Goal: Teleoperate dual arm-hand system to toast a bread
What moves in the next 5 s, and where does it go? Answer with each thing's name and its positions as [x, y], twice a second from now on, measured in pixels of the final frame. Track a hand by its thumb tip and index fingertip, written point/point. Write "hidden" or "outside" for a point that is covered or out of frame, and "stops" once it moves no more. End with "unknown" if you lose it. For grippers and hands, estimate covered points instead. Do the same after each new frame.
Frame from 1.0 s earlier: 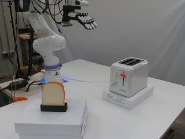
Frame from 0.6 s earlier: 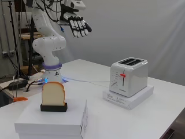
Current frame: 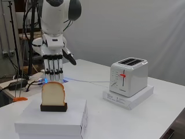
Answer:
slice of bread: [53, 95] [53, 95] [55, 92] [88, 67] [120, 41] [127, 54] [132, 51] [132, 55] [138, 44] [128, 54] [134, 51]
five-fingered robot hand: [75, 64]/[62, 82] [71, 74]/[64, 92] [59, 84]/[58, 91] [88, 60]/[92, 66] [116, 36]/[126, 40] [124, 49]/[133, 51] [128, 47]/[137, 48] [127, 50]/[136, 51] [135, 40]/[143, 42] [125, 50]/[133, 52] [130, 45]/[138, 48]

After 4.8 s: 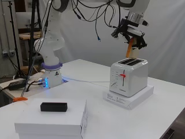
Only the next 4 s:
slice of bread: [133, 48] [135, 54] [134, 63] [134, 64] [134, 64] [134, 64] [132, 71] stops
red toaster lever: [123, 76] [123, 76] [123, 76] [123, 76] [123, 76] hidden hidden hidden [119, 83]
five-fingered robot hand: [129, 43]/[137, 46] [131, 48]/[140, 51] [129, 44]/[148, 55] [137, 52]/[150, 56] [121, 72]/[132, 76] [121, 77]/[134, 88] [119, 84]/[127, 99] [118, 48]/[128, 53] [118, 27]/[129, 25]

